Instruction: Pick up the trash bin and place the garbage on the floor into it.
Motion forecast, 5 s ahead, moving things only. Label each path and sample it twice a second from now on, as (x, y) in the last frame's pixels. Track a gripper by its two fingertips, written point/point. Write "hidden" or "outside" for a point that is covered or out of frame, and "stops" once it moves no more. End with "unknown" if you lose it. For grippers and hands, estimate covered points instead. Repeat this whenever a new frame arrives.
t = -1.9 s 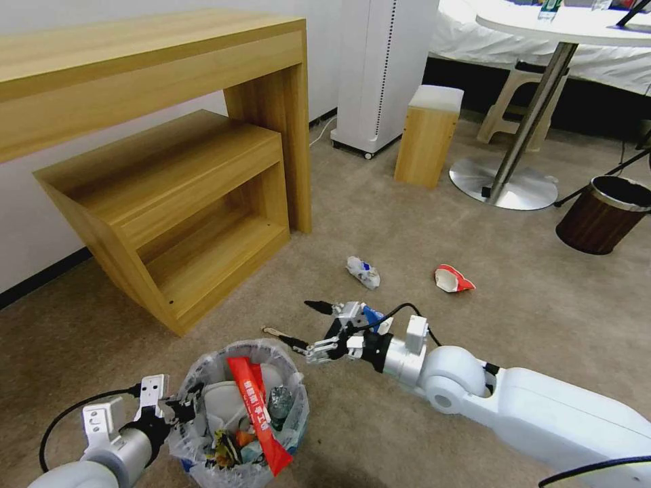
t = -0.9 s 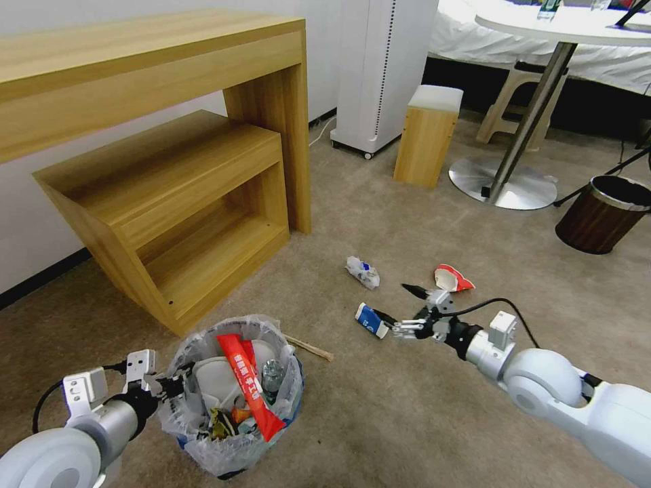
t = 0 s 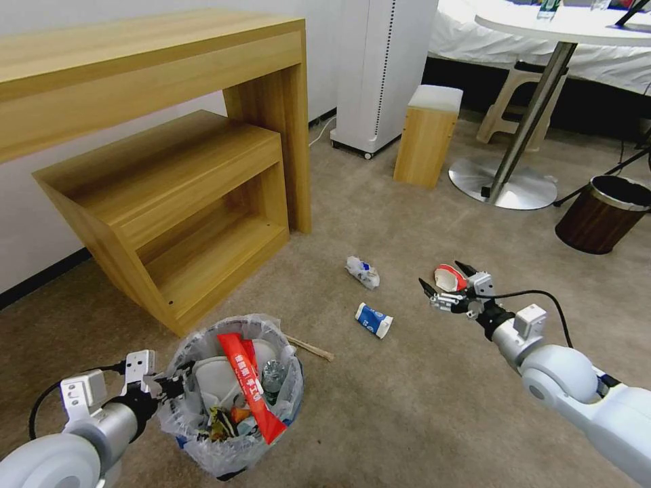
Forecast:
trash bin with plastic liner: (233, 396) (231, 395) (230, 396) (231, 397) (224, 402) (215, 407) (217, 408) stops
blue and white paper cup: (373, 320) (374, 323) (376, 332) (378, 340) stops
wooden stick: (297, 344) (297, 347) (299, 356) (299, 365) (299, 369) stops
crumpled white and blue wrapper: (363, 272) (363, 274) (365, 282) (366, 288) stops
robot's left gripper: (193, 365)/(193, 365) (192, 364)/(192, 364) (191, 366)/(192, 366) (192, 366)/(192, 366) (186, 367)/(186, 367) (175, 377)/(175, 377) (178, 379)/(178, 379) stops
robot's right gripper: (457, 262)/(420, 280) (456, 256)/(419, 273) (454, 258)/(419, 275) (455, 257)/(421, 274) (449, 258)/(414, 275) (436, 269)/(404, 291) (410, 309)/(387, 336) (406, 331)/(385, 355) (409, 336)/(388, 358) (397, 339)/(376, 361) (395, 339)/(378, 356)

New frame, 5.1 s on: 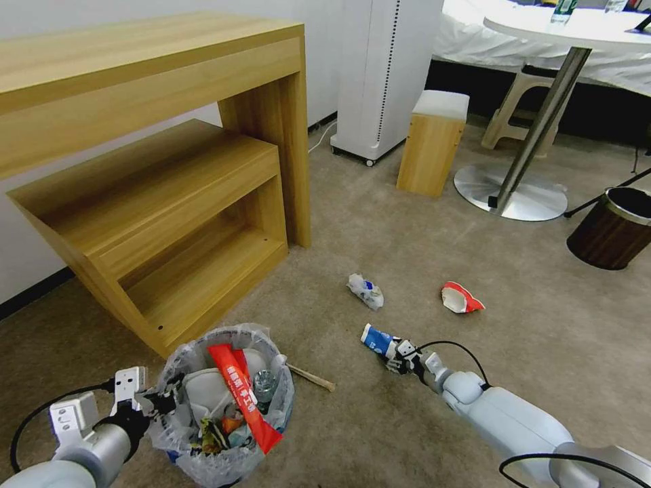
blue and white paper cup: (380, 343) (345, 312) (309, 282) (272, 276) (232, 307) (228, 346) (232, 369) (231, 367) (212, 376) (203, 399) (202, 395)
robot's right gripper: (394, 340)/(380, 354) (387, 337)/(384, 339) (351, 284)/(351, 284) (259, 285)/(259, 285) (237, 321)/(237, 321) (245, 354)/(244, 354) (243, 377)/(243, 378) (245, 365)/(244, 366) (242, 352)/(221, 375) (302, 281)/(267, 305) (381, 296)/(351, 315)

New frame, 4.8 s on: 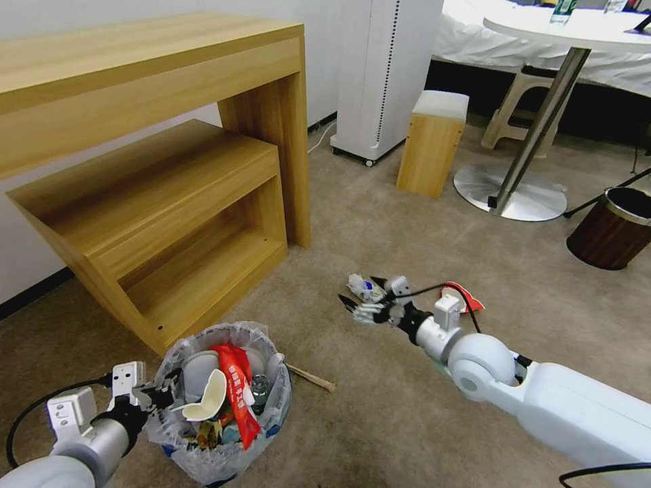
wooden stick: (298, 371) (298, 371) (298, 371) (298, 371) (298, 371) (298, 371) (296, 373) (301, 360) (307, 344) (288, 253) (234, 247)
robot's right gripper: (374, 279)/(342, 297) (375, 321)/(348, 342) (358, 351)/(334, 375) (355, 367)/(336, 395) (342, 374)/(324, 403) (335, 377)/(321, 399) (324, 383)/(314, 399) (326, 388)/(326, 389) (334, 365)/(334, 365) (325, 293)/(325, 293) (287, 292)/(286, 292)

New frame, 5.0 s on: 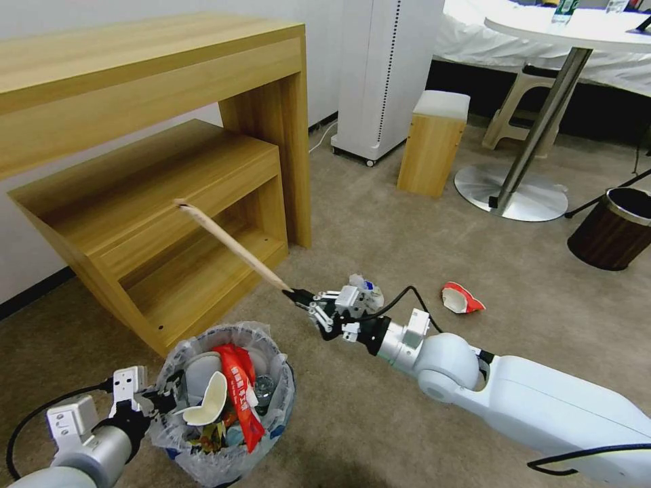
wooden stick: (234, 247) (200, 281) (189, 325) (190, 354) (194, 362) (197, 371) (197, 371) (203, 368) stops
crumpled white and blue wrapper: (366, 292) (366, 292) (366, 292) (366, 292) (366, 292) (366, 292) (366, 292) (366, 292) (365, 292) (345, 290) (313, 292)
robot's right gripper: (287, 292)/(286, 292) (254, 324)/(253, 324) (253, 362)/(253, 362) (248, 381)/(248, 381) (248, 372)/(239, 392) (271, 305)/(243, 344) (403, 229)/(365, 245) (460, 246)/(420, 259) (470, 267)/(430, 278) stops

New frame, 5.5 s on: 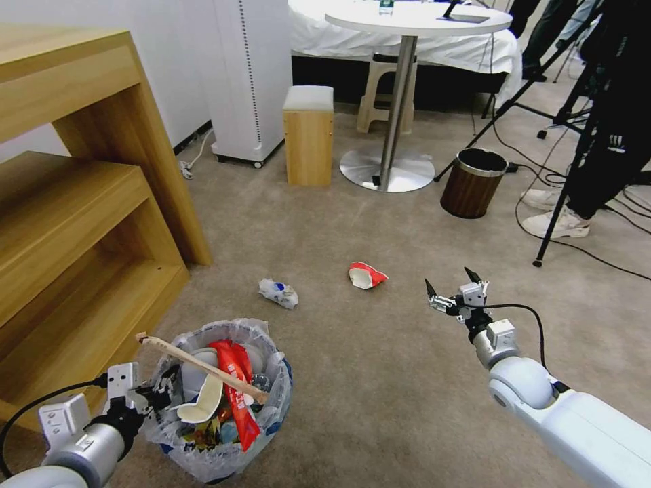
blue and white paper cup: (200, 398) (200, 399) (200, 401) (201, 402) (201, 402) (202, 403) (204, 404) (203, 407) (201, 410) (197, 413) (194, 415)
wooden stick: (202, 368) (201, 369) (201, 370) (202, 371) (202, 372) (203, 373) (205, 375) (203, 377) (200, 379) (196, 381) (193, 383)
crumpled white and blue wrapper: (279, 294) (278, 294) (277, 296) (275, 309) (273, 329) (273, 343) stops
robot's left gripper: (177, 369)/(178, 369) (177, 369)/(177, 369) (176, 371)/(176, 371) (177, 372)/(178, 372) (177, 373)/(177, 373) (178, 374)/(179, 373) (182, 374)/(182, 374) (179, 379)/(179, 379) (174, 381)/(175, 381) (168, 385)/(169, 385) (166, 388)/(166, 388)
robot's right gripper: (466, 268)/(426, 280) (465, 268)/(426, 280) (461, 266)/(422, 280) (462, 264)/(422, 279) (459, 266)/(420, 280) (420, 259)/(386, 278) (394, 269)/(367, 287) (362, 294)/(340, 312) (315, 325)/(297, 345) (306, 331)/(287, 350) (297, 338)/(277, 357)

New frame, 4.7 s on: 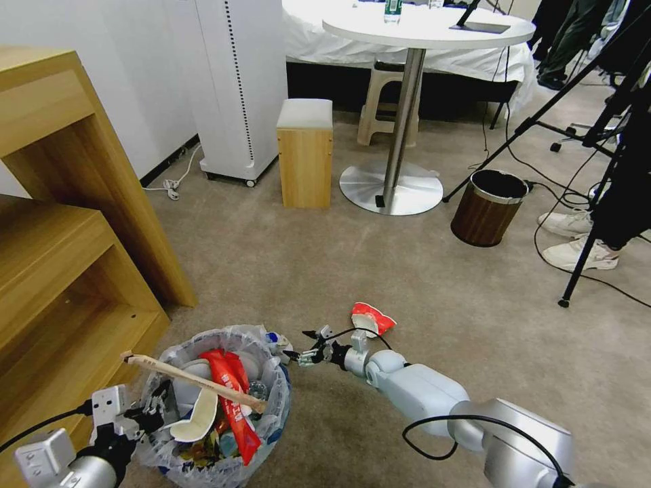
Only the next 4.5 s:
trash bin with plastic liner: (215, 410) (213, 409) (212, 409) (211, 409) (210, 408) (211, 406) (212, 405) (212, 404) (208, 408) (201, 415)
wooden stick: (194, 382) (193, 383) (191, 384) (189, 384) (188, 383) (188, 381) (189, 381) (189, 379) (186, 383) (183, 389)
crumpled white and blue wrapper: (273, 343) (273, 343) (273, 343) (274, 343) (274, 343) (274, 343) (273, 343) (269, 344) (262, 339) (249, 326)
robot's left gripper: (168, 385)/(168, 385) (164, 388)/(165, 388) (162, 388)/(163, 388) (163, 387)/(163, 387) (162, 386)/(163, 386) (163, 385)/(163, 385) (163, 384)/(164, 384) (163, 383)/(163, 383) (161, 387)/(162, 386) (157, 397)/(158, 397)
robot's right gripper: (305, 333)/(285, 352) (296, 340)/(275, 360) (301, 337)/(280, 356) (306, 336)/(287, 356) (302, 339)/(282, 362) (304, 333)/(287, 355) (295, 341)/(283, 358) (287, 354)/(284, 360) (274, 357)/(274, 357) (273, 340)/(273, 341)

